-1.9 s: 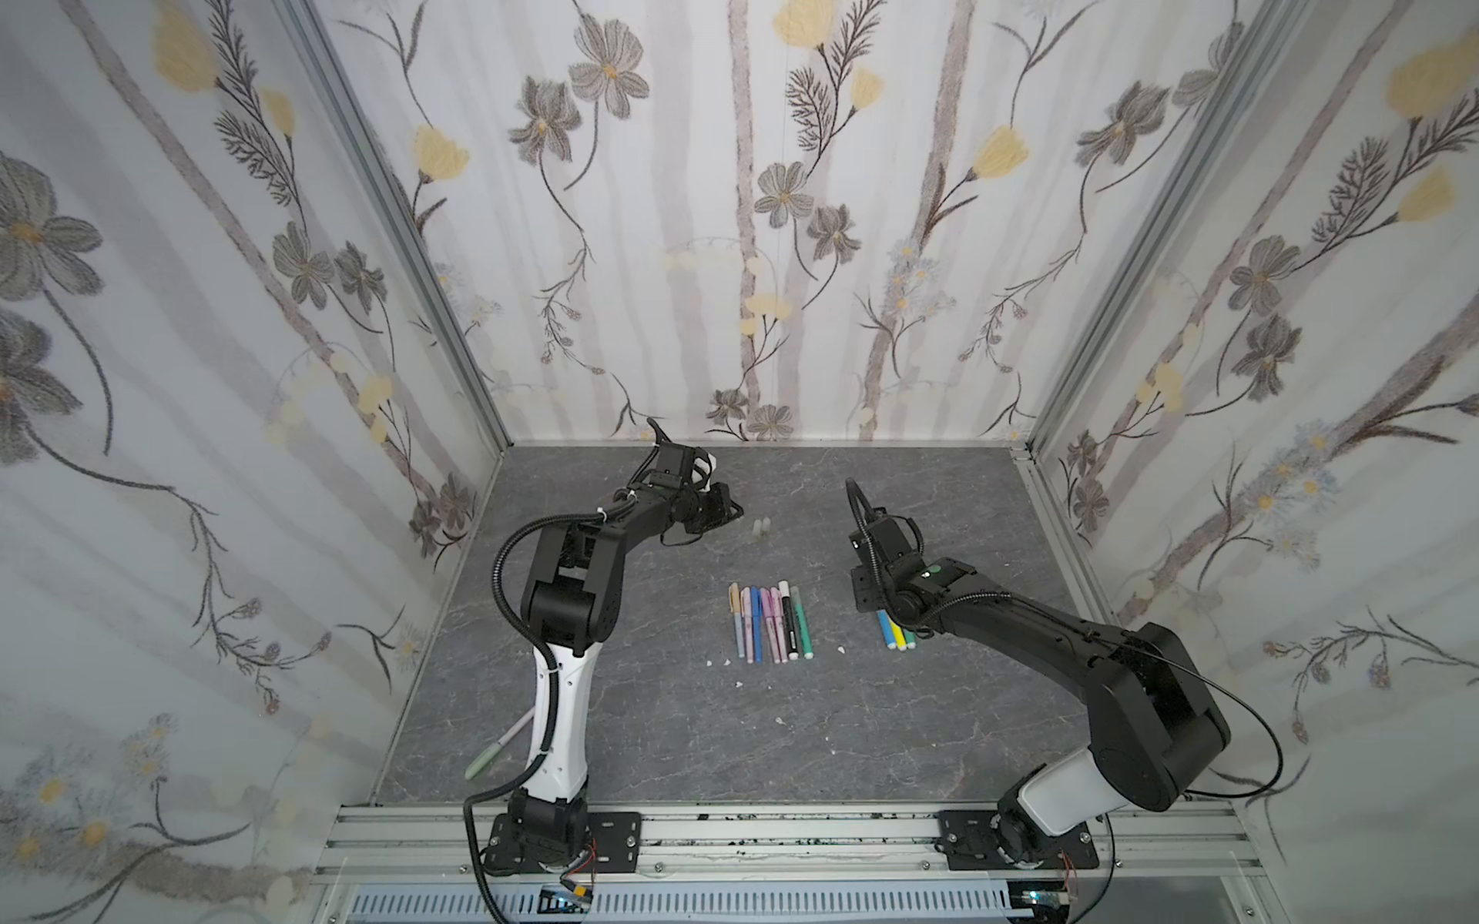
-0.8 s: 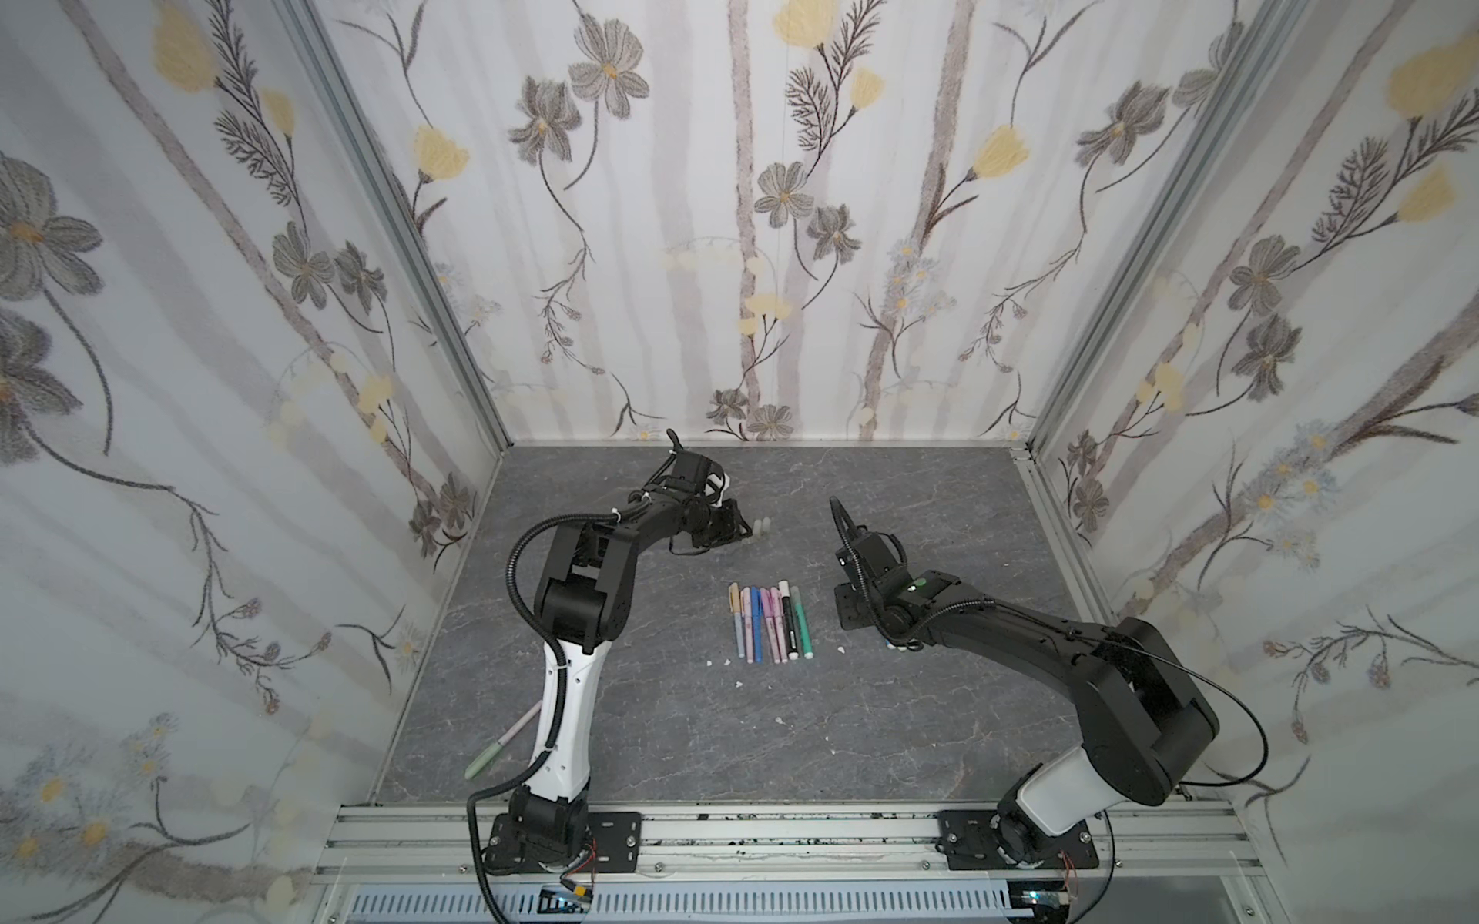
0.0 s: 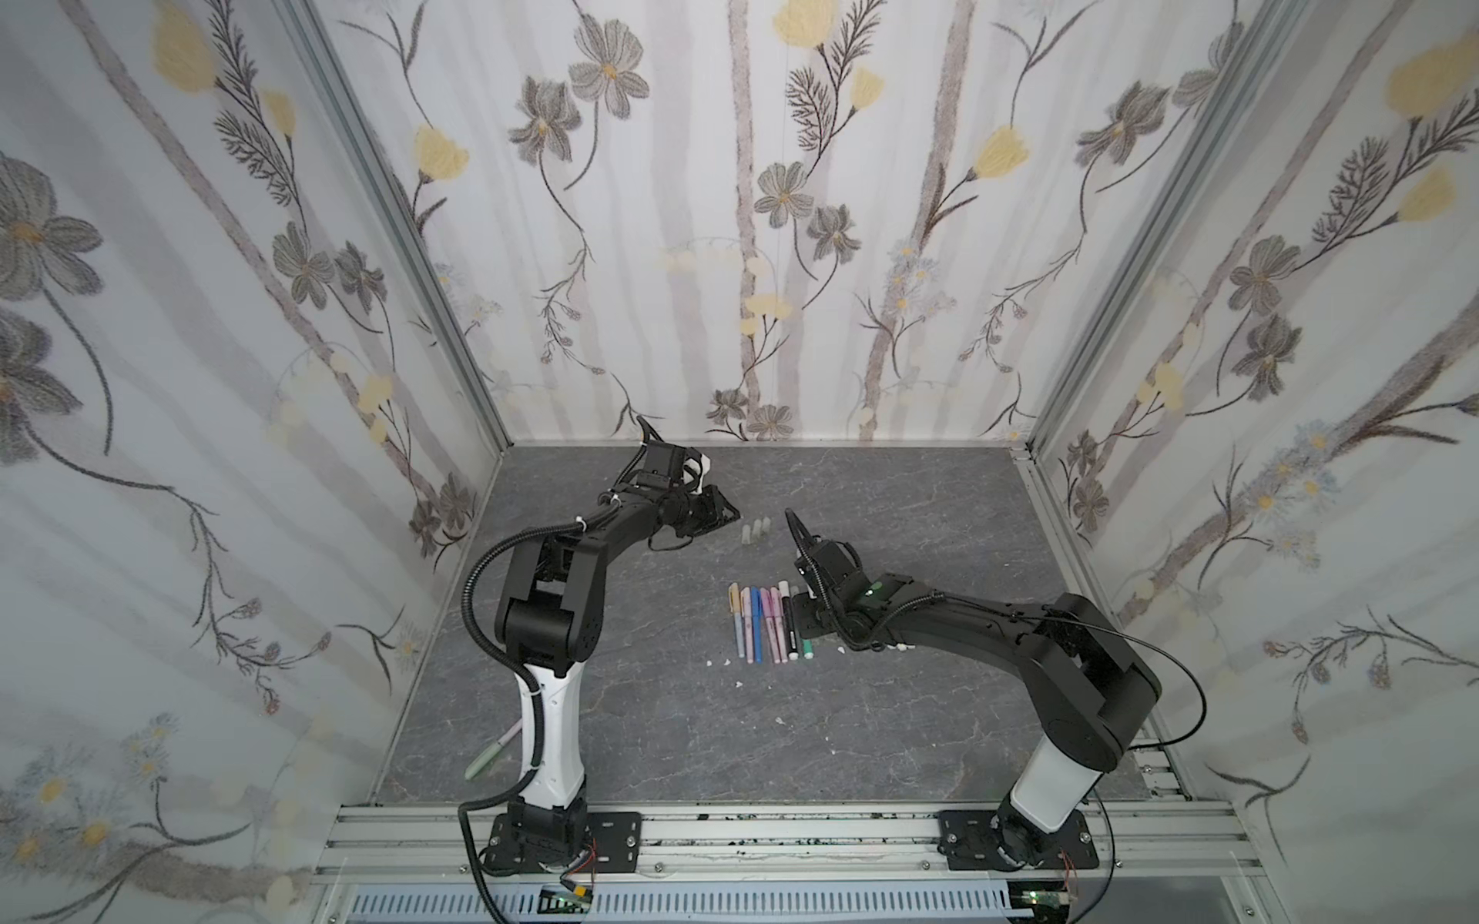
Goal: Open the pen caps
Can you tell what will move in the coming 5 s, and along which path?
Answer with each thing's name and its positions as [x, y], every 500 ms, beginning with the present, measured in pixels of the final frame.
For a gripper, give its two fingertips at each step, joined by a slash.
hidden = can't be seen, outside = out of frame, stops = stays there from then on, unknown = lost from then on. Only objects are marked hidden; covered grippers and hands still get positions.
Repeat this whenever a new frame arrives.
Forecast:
green pen: [802, 621] [805, 621] [809, 621] [816, 620] [827, 615] [837, 601] [840, 584] [839, 579] stops
clear greenish pen cap: [795, 594] hidden hidden hidden hidden [827, 571] [829, 552] [828, 547] stops
left gripper: [737, 508]/[735, 520] [735, 510]/[733, 521] [734, 512]/[731, 522] [733, 513]/[730, 522] [738, 511]/[736, 520] [776, 518]/[774, 528] [825, 535]/[822, 544] [835, 538]/[830, 547] stops
right gripper: [797, 633]/[811, 631] [801, 633]/[813, 631] [804, 633]/[815, 631] [811, 633]/[820, 631] [824, 630]/[834, 628] [836, 616]/[846, 614] [840, 598]/[850, 595] [838, 590]/[848, 588] stops

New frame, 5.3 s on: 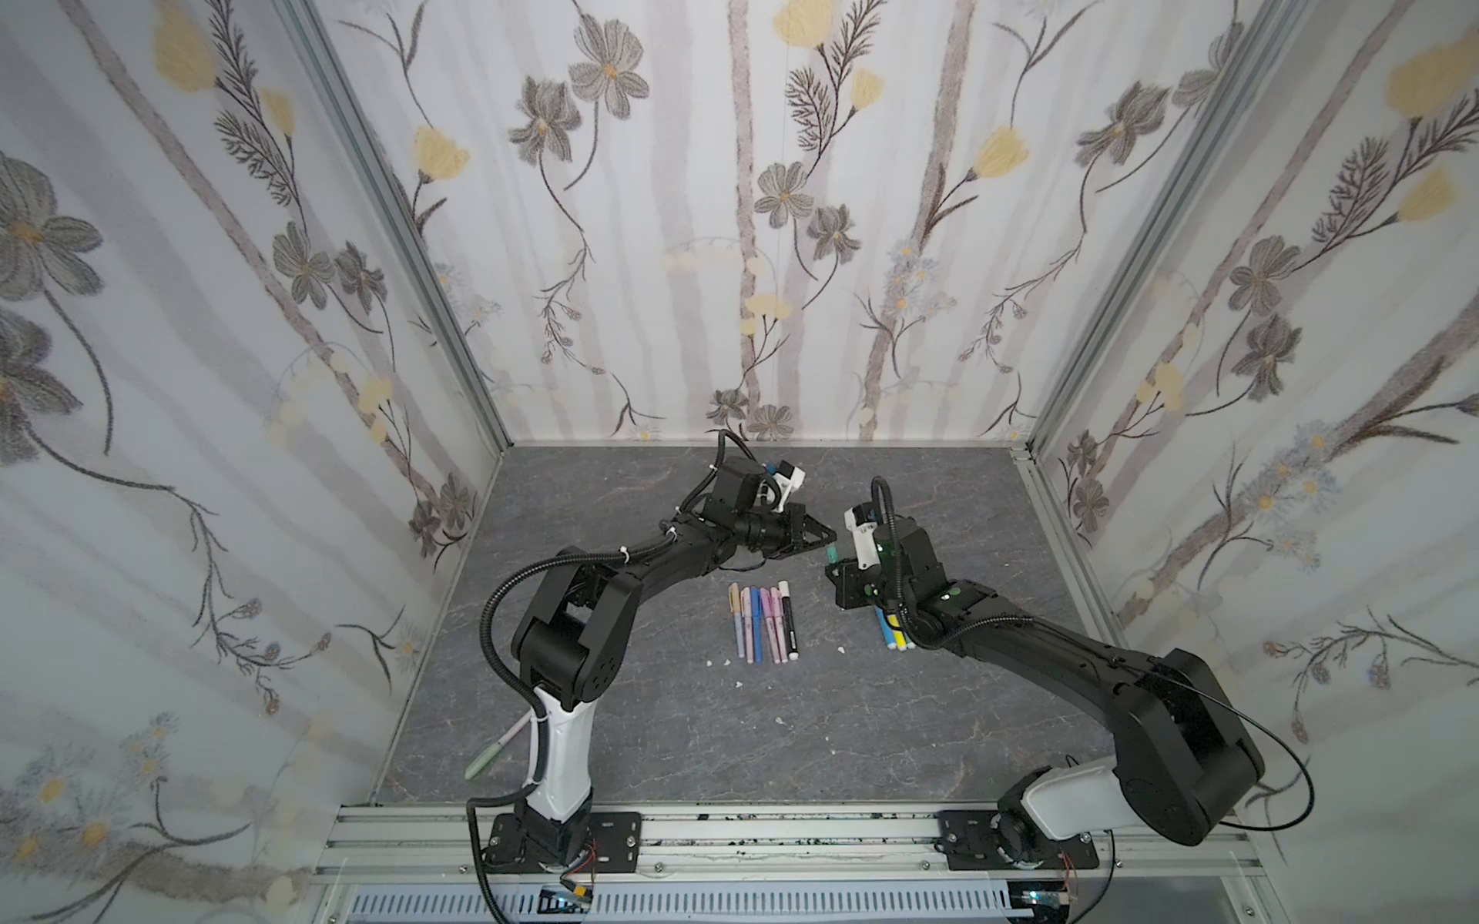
green pen: [837, 573] [843, 584] [850, 613] [856, 621] [864, 615] stops
clear greenish pen cap: [830, 538] [832, 541] [797, 512] [749, 509] [718, 526] [716, 529] [716, 530] [717, 529] [722, 523] [736, 529] [739, 531]
left gripper: [837, 534]/[834, 541] [839, 538]/[837, 545] [803, 508]/[800, 515] [754, 504]/[752, 511] [723, 521]/[720, 528] [721, 524]/[719, 531] [721, 525]/[719, 532] [722, 524]/[719, 531] [726, 519]/[724, 526] [738, 525]/[736, 532] [742, 528]/[739, 535]
right gripper: [834, 584]/[843, 582] [839, 591]/[848, 589] [845, 618]/[856, 616] [853, 628]/[863, 625] [860, 623]/[870, 621] [865, 626]/[874, 624] [866, 625]/[877, 623] [862, 621]/[878, 619] [857, 616]/[873, 614] [856, 621]/[873, 619] [847, 623]/[864, 621]

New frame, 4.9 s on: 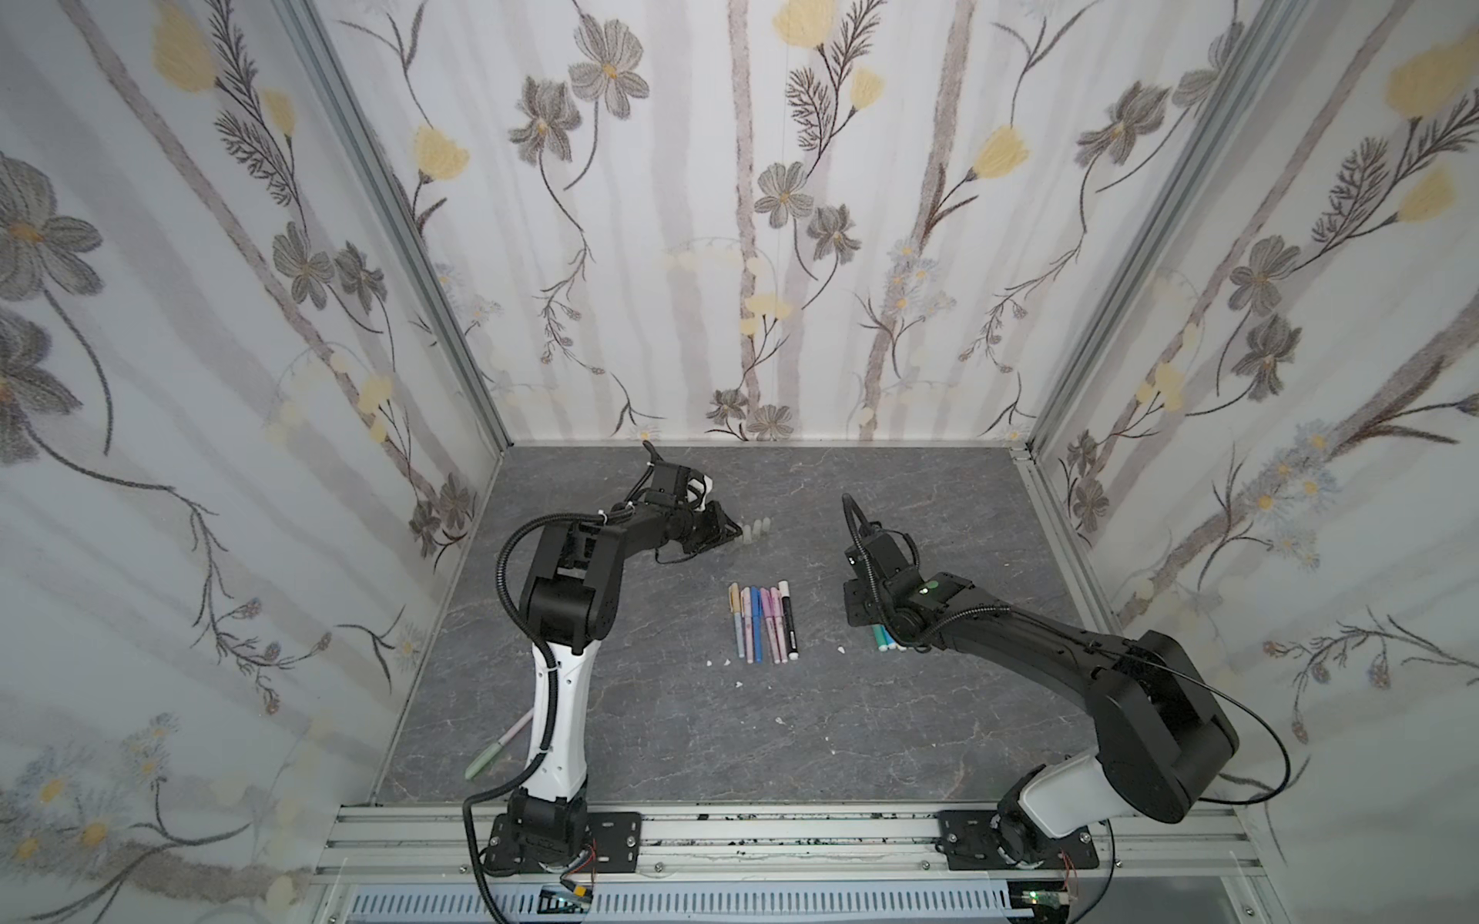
black pen: [788, 621] [788, 621] [788, 621] [788, 621] [790, 621] [798, 617] [807, 613] [815, 599] [823, 584] stops
white pen cap: [783, 589] [783, 589] [783, 589] [783, 589] [784, 588] [789, 586] [794, 583] [801, 568] [809, 552] stops
left gripper: [742, 529]/[739, 536] [743, 524]/[739, 532] [740, 518]/[737, 527] [730, 508]/[727, 518] [723, 495]/[720, 507] [721, 487]/[714, 510] [719, 478]/[709, 514] [757, 506]/[743, 537] [803, 540]/[787, 563] [812, 537]/[799, 554] [820, 534]/[809, 547]
right gripper: [853, 621]/[869, 619] [826, 629]/[842, 627] [800, 634]/[816, 632] [788, 635]/[803, 632] [788, 639]/[797, 636] [797, 633]/[806, 631] [806, 628]/[816, 625] [815, 613]/[824, 611] [823, 598]/[832, 596] stops

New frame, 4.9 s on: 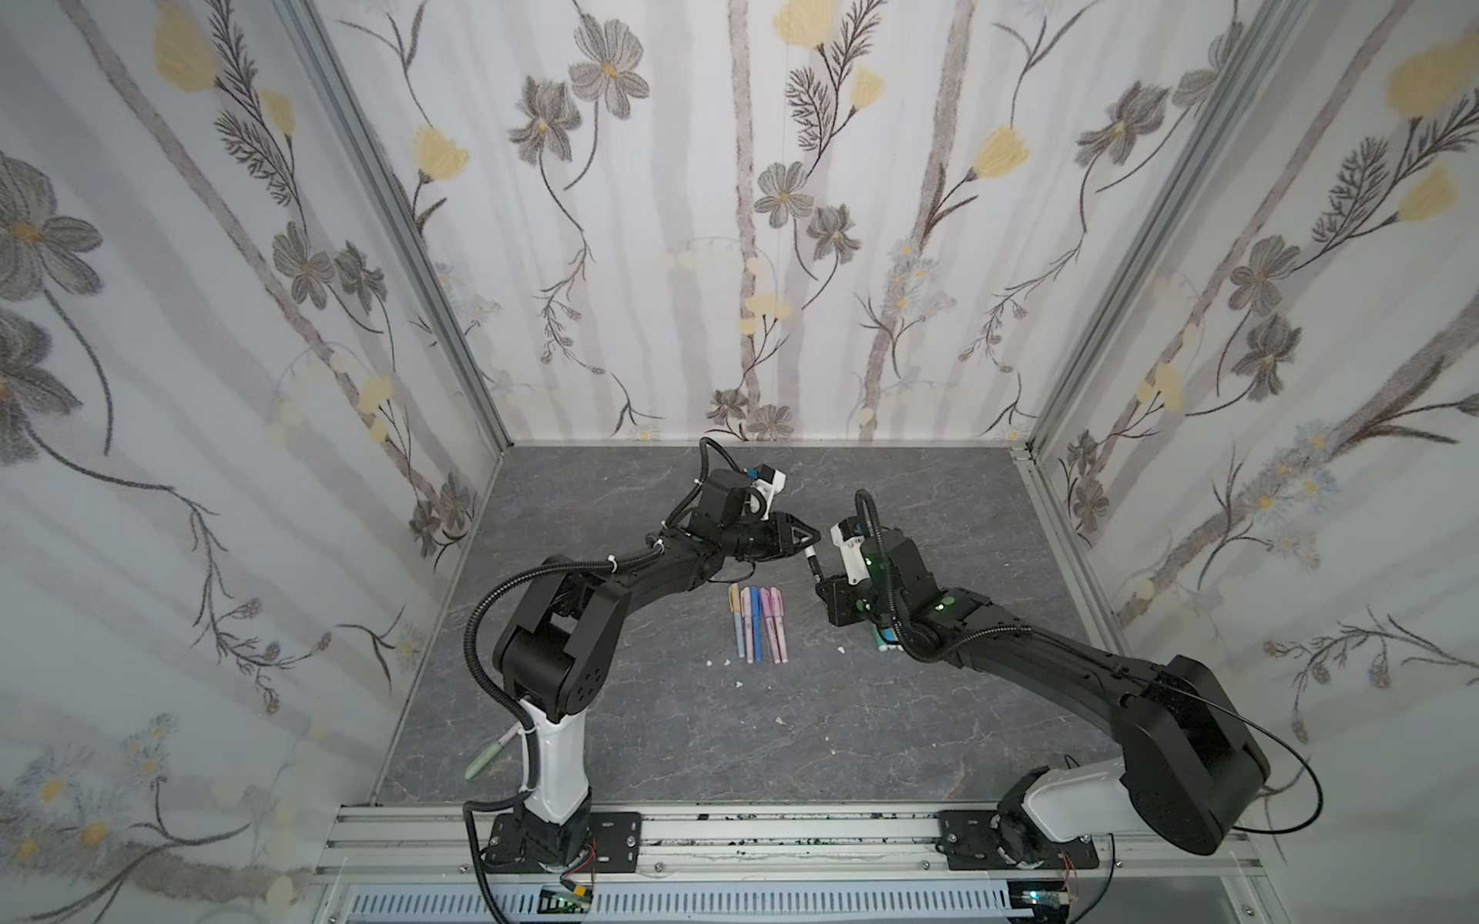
black pen: [823, 584] [824, 582] [825, 580] [823, 582] [823, 586] [821, 616] [836, 625] [849, 620] stops
white pen cap: [809, 550] [812, 547] [815, 545] [816, 545] [816, 545] [799, 516] [752, 507] [721, 516] [715, 525] stops
left gripper: [820, 534]/[809, 547] [820, 535]/[813, 546] [822, 536]/[817, 545] [823, 536]/[818, 545] [823, 536]/[818, 545] [806, 507]/[801, 516] [758, 499]/[754, 508] [729, 509]/[724, 518] [723, 518]/[717, 528] stops
right gripper: [823, 598]/[832, 596] [823, 594]/[832, 592] [823, 591]/[832, 589] [819, 590]/[828, 587] [818, 591]/[827, 589] [818, 621]/[827, 618] [832, 631]/[841, 629] [845, 627]/[854, 625] stops

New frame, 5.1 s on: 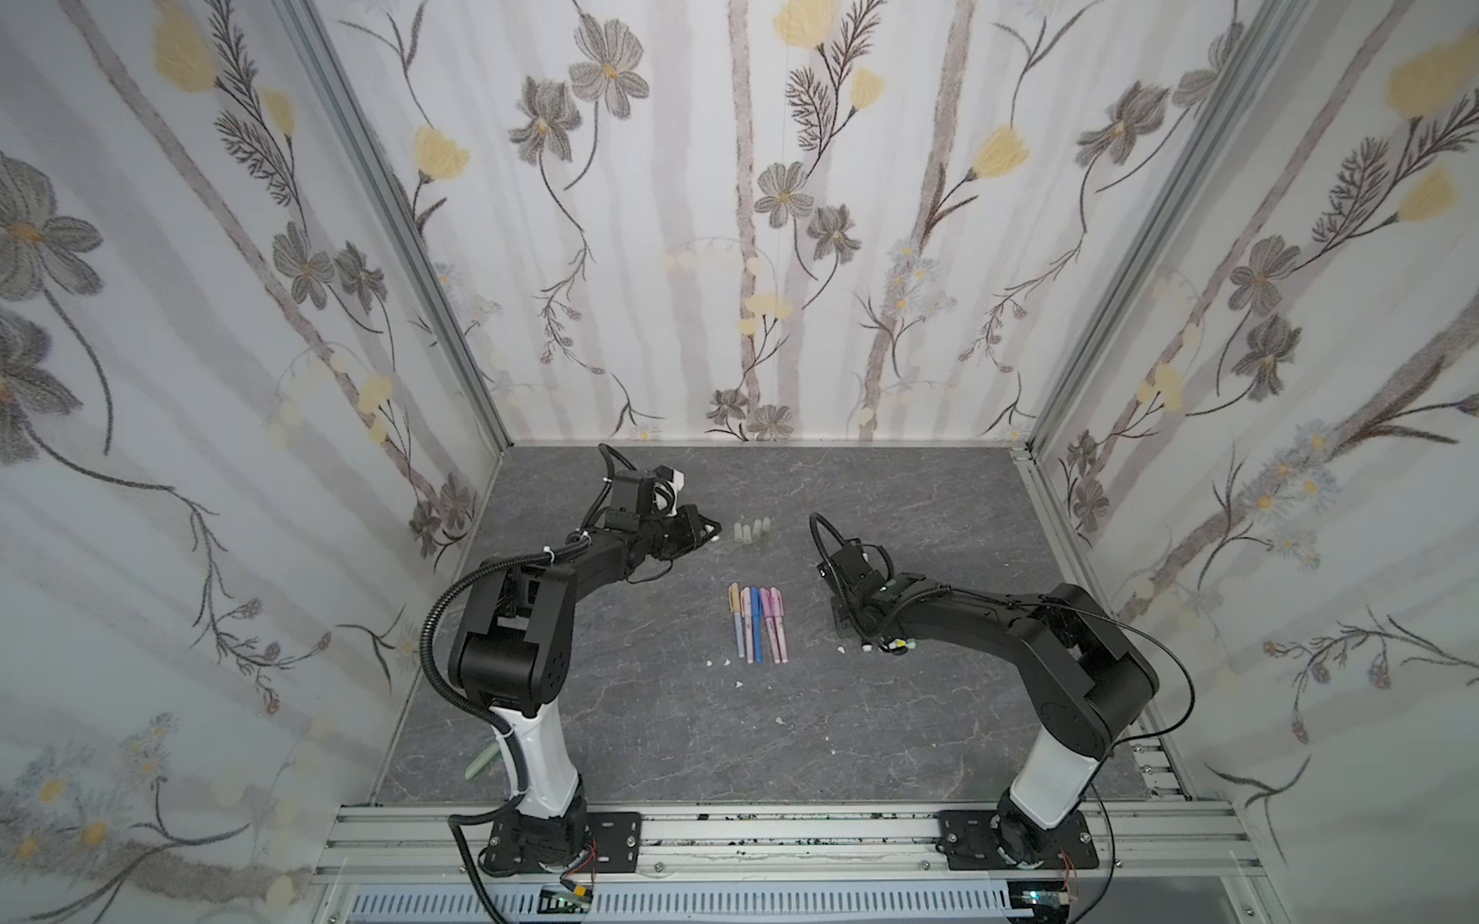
right gripper: [850, 624]/[860, 621] [846, 626]/[855, 624] [844, 626]/[853, 624] [843, 625]/[855, 623] [843, 624]/[857, 622] [845, 620]/[861, 617] [847, 622]/[863, 619] [850, 623]/[866, 621] [840, 628]/[856, 626] [820, 635]/[836, 632] [787, 641]/[802, 639]

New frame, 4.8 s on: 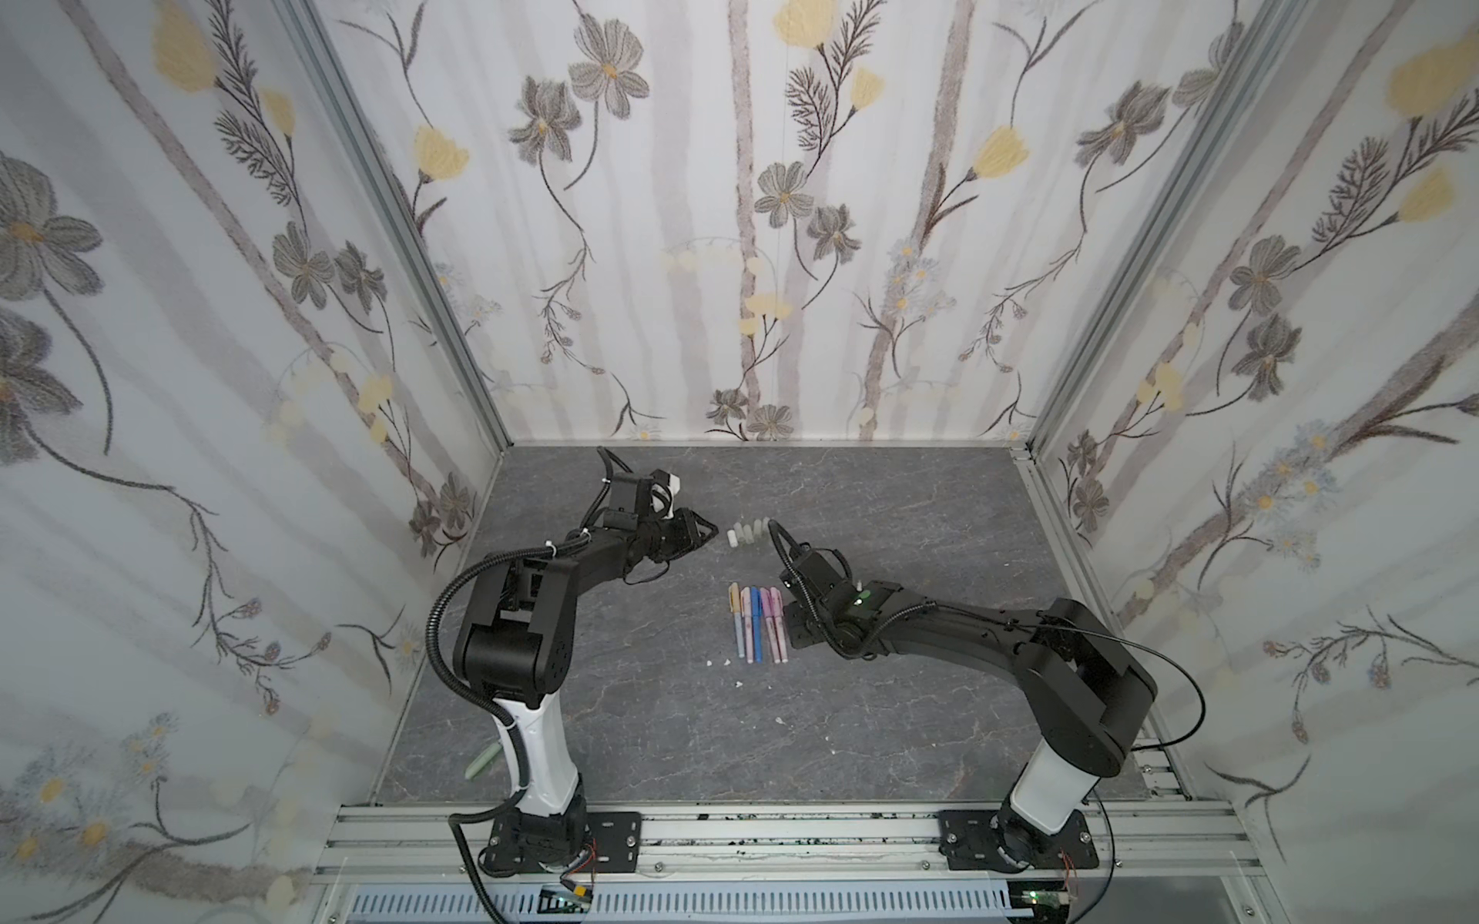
pink pen: [779, 624] [779, 624] [779, 624] [806, 614] [837, 592] [837, 575] [835, 573] [834, 573] [834, 571] [832, 566] [833, 584]
pink pen cap: [776, 601] [776, 601] [776, 601] [798, 589] [825, 565] [828, 547] [826, 544] [823, 545] [825, 543] [823, 539] [800, 519]
left gripper: [716, 527]/[712, 538] [714, 527]/[709, 538] [712, 527]/[707, 538] [723, 521]/[716, 535] [768, 531]/[754, 547] [833, 550]/[813, 568] [836, 548]/[823, 561] [832, 547]/[825, 554] [832, 545]/[825, 552] [832, 539]/[825, 548] [809, 517]/[802, 526]
right gripper: [790, 640]/[806, 638] [781, 644]/[794, 642] [776, 647]/[786, 644] [804, 634]/[815, 631] [838, 610]/[848, 608] [840, 595]/[849, 593] [837, 592]/[847, 590] [837, 591]/[846, 589] [834, 591]/[843, 589] [832, 587]/[841, 585] [832, 600]/[841, 598]

